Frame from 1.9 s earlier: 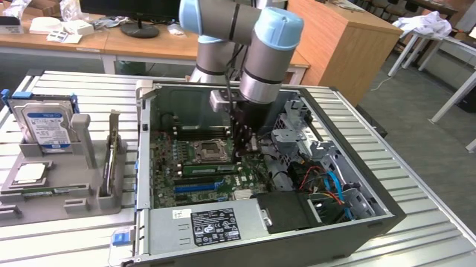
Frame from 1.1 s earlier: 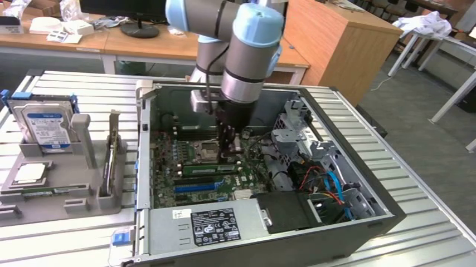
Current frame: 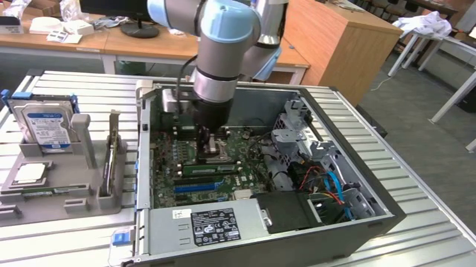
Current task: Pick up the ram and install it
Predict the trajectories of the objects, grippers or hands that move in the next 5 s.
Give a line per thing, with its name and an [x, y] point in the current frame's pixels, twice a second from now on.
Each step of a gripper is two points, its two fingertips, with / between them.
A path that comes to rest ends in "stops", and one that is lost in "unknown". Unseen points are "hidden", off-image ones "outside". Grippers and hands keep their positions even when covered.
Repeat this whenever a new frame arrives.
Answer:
black two-finger gripper: [202, 163]/[202, 161] [195, 163]/[195, 161] [192, 164]/[192, 161] [191, 164]/[191, 162] [191, 165]/[191, 163] [191, 166]/[191, 164] [191, 167]/[191, 164] [190, 167]/[190, 165] [191, 167]/[191, 165] [195, 164]/[195, 162] [203, 163]/[203, 161]

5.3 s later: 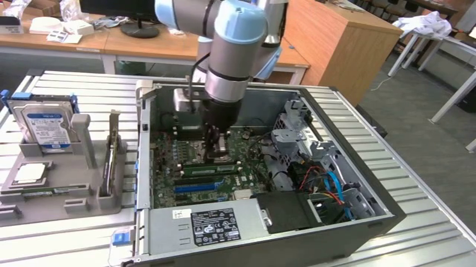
black two-finger gripper: [209, 162]/[209, 160] [218, 162]/[218, 160] [226, 161]/[226, 159] [233, 159]/[233, 157] [236, 152]/[236, 150] [238, 145]/[238, 143] [241, 138]/[241, 136] [244, 130]/[244, 128] [245, 128]/[245, 125] stops

